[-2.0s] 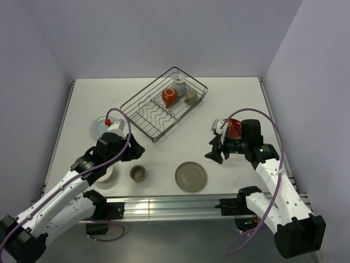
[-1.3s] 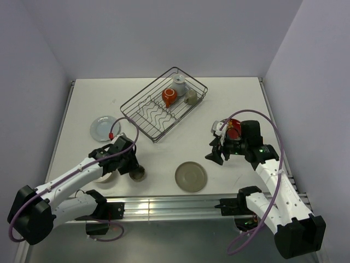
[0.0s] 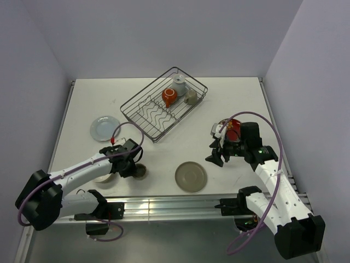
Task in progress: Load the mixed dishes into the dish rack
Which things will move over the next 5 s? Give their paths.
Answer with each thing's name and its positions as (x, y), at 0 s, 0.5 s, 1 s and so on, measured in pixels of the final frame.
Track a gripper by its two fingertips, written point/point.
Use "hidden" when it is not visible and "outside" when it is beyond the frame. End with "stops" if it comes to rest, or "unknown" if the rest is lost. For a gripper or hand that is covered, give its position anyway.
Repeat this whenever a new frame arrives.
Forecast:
small speckled beige cup: (139, 172) (159, 153) (178, 136) (186, 126) (194, 116) (194, 116) (194, 119) (191, 107) (180, 99) hidden (181, 106)
robot's left gripper: (131, 174)/(134, 173) (147, 161)/(148, 161) (177, 134)/(178, 134) (191, 118)/(191, 118) (195, 111)/(195, 112) (195, 109)/(194, 111) (187, 105)/(187, 111) (161, 102)/(168, 107) (133, 120)/(147, 122) (124, 126)/(139, 126) (123, 129)/(139, 128)
robot's right gripper: (205, 159)/(209, 147) (204, 159)/(207, 147) (194, 129)/(199, 125) (192, 114)/(195, 117) (191, 111)/(189, 117) (191, 112)/(189, 115) (191, 118)/(189, 117) (187, 107)/(191, 103) (176, 102)/(185, 95) (175, 103)/(183, 95) (177, 112)/(184, 103)

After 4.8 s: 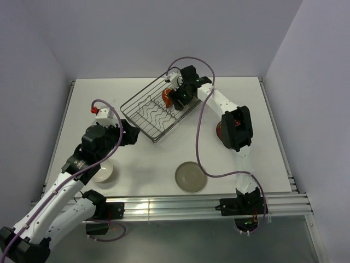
light blue plate: (105, 128) (105, 128) (105, 128) (105, 128) (105, 128) (105, 128) (105, 128) (105, 128) (102, 124) (98, 118) (96, 104)
robot's left gripper: (123, 129)/(139, 128) (123, 129)/(138, 128) (123, 129)/(138, 128) (123, 130)/(138, 128) (119, 131)/(134, 126) (96, 135)/(102, 123) (94, 140)/(96, 128) (97, 138)/(99, 130) (99, 135)/(99, 133) (87, 124)/(87, 123) (82, 112)/(82, 111)
robot's right gripper: (176, 109)/(183, 100) (179, 113)/(186, 105) (179, 113)/(187, 104) (178, 113)/(187, 103) (179, 99)/(188, 88) (182, 126)/(186, 114) (185, 129)/(188, 117) (186, 127)/(190, 115) (187, 128)/(190, 117) (186, 128)/(190, 117) (185, 130)/(188, 119)

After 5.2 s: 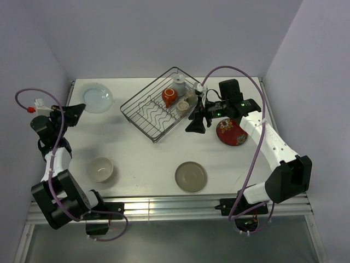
light blue plate: (96, 98) (118, 89) (130, 88) (134, 92) (136, 91) (138, 91) (139, 91) (139, 91) (138, 89) stops
robot's left gripper: (84, 105)/(84, 104) (106, 90)/(106, 90) (118, 86)/(118, 86) (125, 90)/(125, 90) (127, 87)/(127, 87) (131, 87)/(131, 87) (133, 87)/(133, 87) (133, 86)/(133, 86) stops
robot's right gripper: (185, 130)/(188, 119) (185, 129)/(189, 118) (187, 128)/(191, 118) (189, 128)/(192, 118) (189, 130)/(193, 119) (189, 131)/(193, 121) (190, 132)/(193, 122) stops

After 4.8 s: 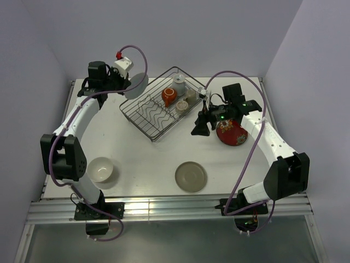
light blue plate: (136, 86) (137, 91) (140, 97) (143, 97) (144, 97) stops
robot's left gripper: (130, 83)/(130, 83) (132, 88)/(132, 88) (136, 94)/(136, 94) (138, 92)/(139, 93) (134, 86)/(141, 91) (128, 71)/(139, 79) (111, 85)/(129, 90) (126, 138)/(137, 137) (133, 150)/(142, 148) (155, 167)/(166, 166) (165, 169)/(178, 171)
robot's right gripper: (191, 133)/(195, 123) (191, 133)/(195, 124) (192, 133)/(195, 124) (192, 134)/(196, 125) (192, 134)/(196, 125) (193, 136)/(197, 127) (197, 163)/(195, 149) (195, 170)/(196, 160) (193, 163)/(193, 163) (192, 157)/(192, 157) (189, 157)/(189, 157)

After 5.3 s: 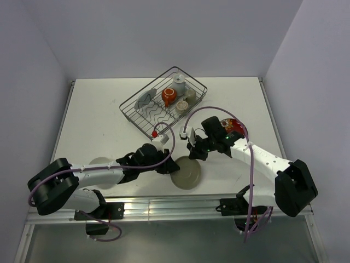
olive grey plate: (185, 173) (183, 170) (171, 140) (152, 93) (149, 93) (146, 95) (147, 96) (144, 95) (145, 97) (146, 99) (147, 101)
robot's left gripper: (177, 167)/(179, 167) (174, 165)/(175, 165) (162, 134)/(164, 135) (143, 87)/(145, 88) (139, 84)/(141, 85) (141, 87)/(143, 89) (144, 88)/(145, 89) (141, 86)/(143, 87) (141, 86)/(143, 88) (143, 90)/(144, 91) (144, 95)/(145, 96)
robot's right gripper: (189, 157)/(189, 157) (187, 161)/(188, 154) (199, 126)/(202, 116) (199, 144)/(202, 136) stops

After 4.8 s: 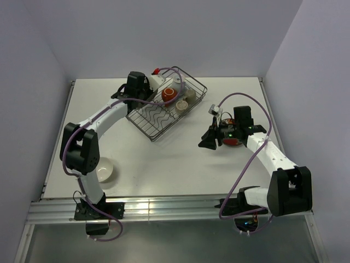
red floral plate: (232, 132) (232, 132) (232, 132) (232, 132) (232, 132) (232, 132) (230, 131) (229, 131) (229, 132) (227, 137) (227, 139)
robot's left gripper: (143, 91)/(145, 93) (143, 95)/(145, 96) (142, 92)/(147, 96) (130, 77)/(144, 85) (128, 110)/(145, 111) (137, 126)/(149, 125) (146, 122)/(154, 120) (170, 130)/(177, 128) (192, 139)/(199, 136) (197, 139)/(206, 144) (199, 138)/(208, 148)
robot's right gripper: (198, 144)/(202, 138) (199, 144)/(202, 137) (199, 144)/(202, 137) (204, 140)/(209, 134) (240, 128)/(249, 131) (242, 136)/(248, 140) (242, 136)/(244, 138) (242, 133)/(242, 133) (243, 134)/(243, 134) (242, 137)/(242, 137) (240, 137)/(240, 137)

